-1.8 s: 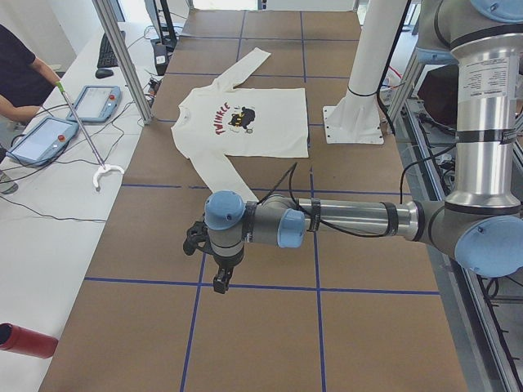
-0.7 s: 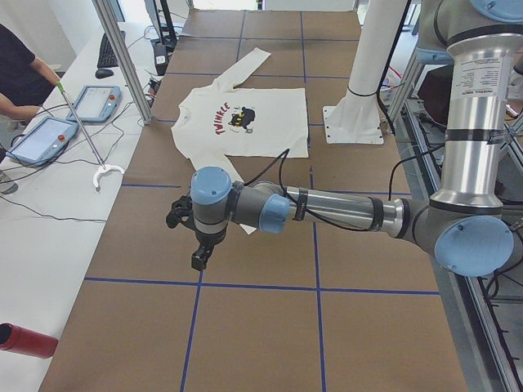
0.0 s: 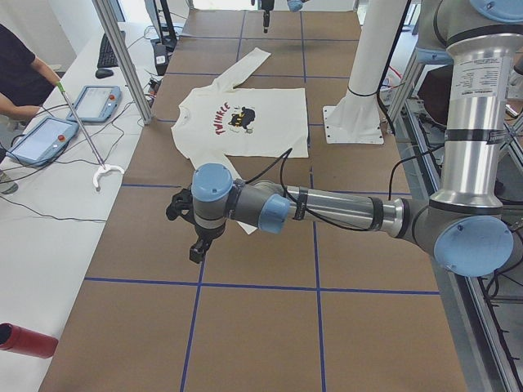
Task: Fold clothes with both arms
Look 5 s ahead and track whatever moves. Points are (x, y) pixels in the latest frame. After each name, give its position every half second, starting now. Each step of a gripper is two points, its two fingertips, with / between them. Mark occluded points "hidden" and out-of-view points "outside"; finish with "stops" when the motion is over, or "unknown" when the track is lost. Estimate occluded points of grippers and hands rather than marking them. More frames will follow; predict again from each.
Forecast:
robot's right gripper: (267, 37)/(266, 30) (267, 49)/(265, 42) (265, 55)/(264, 47) (266, 55)/(265, 48) (267, 55)/(266, 51) (266, 54)/(266, 54) (261, 51)/(261, 51) (238, 55)/(238, 55) (211, 64)/(211, 64) (207, 108)/(207, 108) (210, 121)/(210, 121)

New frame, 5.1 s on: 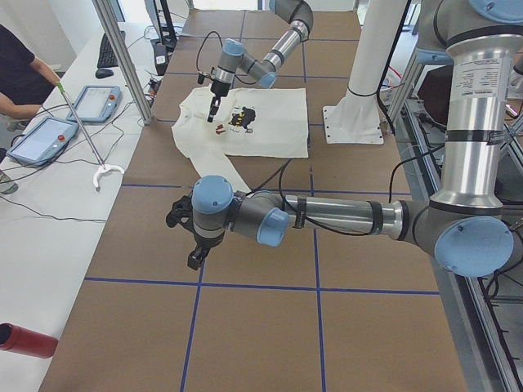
robot's left gripper: (199, 263)/(216, 239) (198, 265)/(215, 241) (196, 264)/(211, 239) (211, 242)/(217, 217) (244, 218)/(241, 196) (258, 224)/(253, 204) (258, 229)/(253, 210) (258, 231)/(253, 213) (259, 233)/(254, 214) (258, 232)/(254, 218) (257, 229)/(255, 220)
robot's right gripper: (210, 122)/(210, 121) (213, 130)/(212, 127) (214, 128)/(216, 122) (215, 95)/(219, 88) (224, 63)/(224, 56) (233, 49)/(232, 42) stops

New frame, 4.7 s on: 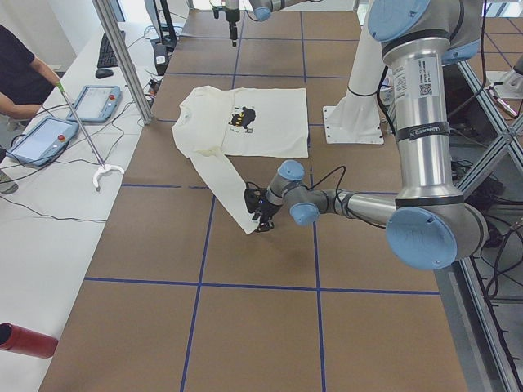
cream long-sleeved printed shirt: (237, 131) (237, 130) (237, 130) (237, 129) (237, 126) (238, 124) stops
robot's left gripper: (258, 232)/(254, 218) (256, 227)/(255, 221) (255, 220)/(255, 219) (247, 194)/(247, 194) (215, 153)/(214, 153) (199, 109)/(199, 108) (204, 79)/(204, 79) (205, 59)/(205, 59) (210, 65)/(210, 64) (214, 71)/(214, 71) (221, 73)/(220, 72)
robot's right gripper: (236, 47)/(234, 40) (236, 47)/(234, 40) (236, 47)/(234, 40) (243, 43)/(241, 37) (248, 38)/(248, 32) stops

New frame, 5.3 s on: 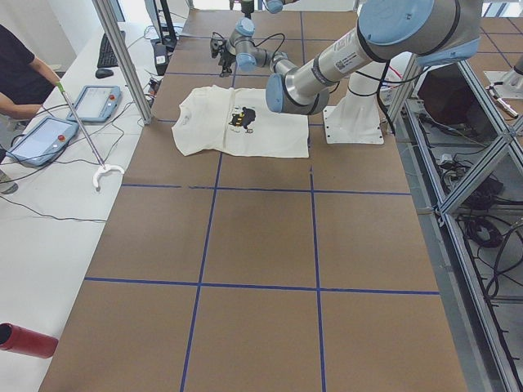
robot's left gripper: (222, 76)/(221, 68) (227, 86)/(227, 71) (239, 106)/(242, 91) (253, 124)/(258, 108) (254, 124)/(259, 107) (255, 125)/(259, 109) (254, 126)/(259, 109) (261, 137)/(263, 120) (289, 148)/(287, 131) (303, 156)/(300, 144) (305, 159)/(302, 149)
robot's right gripper: (250, 37)/(250, 30) (248, 40)/(249, 34) (257, 60)/(260, 54) (284, 81)/(287, 74) (299, 91)/(301, 83) (302, 93)/(303, 87) (304, 92)/(304, 92) (304, 90)/(304, 89) (302, 85)/(303, 85) stops

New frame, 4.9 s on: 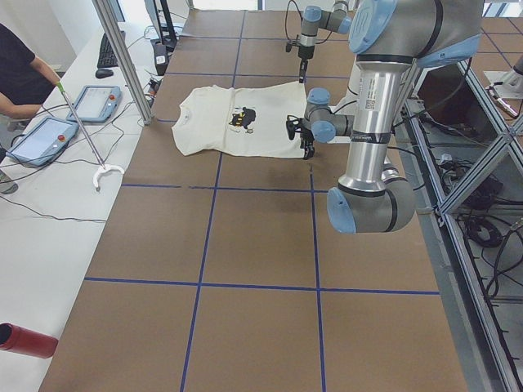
cream long-sleeved printed shirt: (241, 120) (241, 120) (241, 120) (243, 119) (252, 117) (261, 116) (266, 115) (259, 116) (252, 117) (245, 118) (244, 118)
robot's left gripper: (305, 159)/(302, 148) (305, 161)/(303, 152) (305, 158)/(305, 157) (309, 150)/(309, 150) (313, 137)/(313, 136) (329, 125)/(329, 125) (332, 121)/(332, 120) (308, 119)/(308, 118) (273, 120)/(273, 120) (244, 129)/(244, 128) (234, 138)/(234, 138)
robot's right gripper: (302, 84)/(302, 83) (301, 83)/(301, 83) (300, 82)/(300, 82) (300, 80)/(300, 79) (308, 71)/(308, 71) (322, 61)/(322, 61) (317, 60)/(317, 60) (297, 60)/(297, 60) (273, 59)/(273, 59) (250, 64)/(250, 64) (234, 70)/(235, 70)

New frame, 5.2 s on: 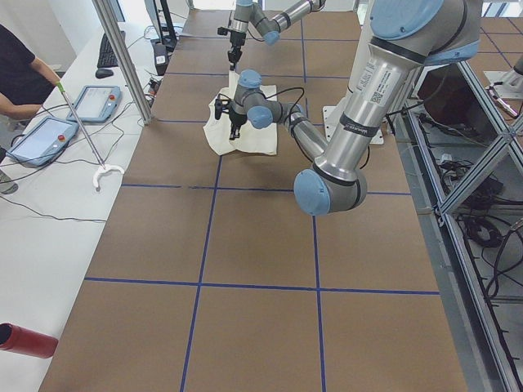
cream long-sleeved printed shirt: (244, 118) (242, 119) (242, 120) (242, 121) (242, 121) (242, 121) (242, 121) (244, 120) (259, 113) (273, 106) (285, 100)
robot's left gripper: (231, 141)/(231, 141) (223, 147)/(223, 147) (222, 144)/(222, 144) (221, 143)/(221, 139) (221, 138)/(220, 122) (225, 132)/(224, 115) (226, 131)/(225, 114) (226, 132)/(225, 115) (229, 131)/(227, 114) (237, 127)/(235, 110) (258, 125)/(255, 108)
robot's right gripper: (232, 72)/(233, 72) (230, 74)/(231, 74) (229, 75)/(229, 75) (228, 78)/(232, 76) (240, 76)/(246, 74) (267, 84)/(270, 80) (273, 90)/(276, 85) (275, 90)/(275, 89) (289, 83)/(289, 83) (322, 72)/(322, 72) (321, 69)/(321, 67)

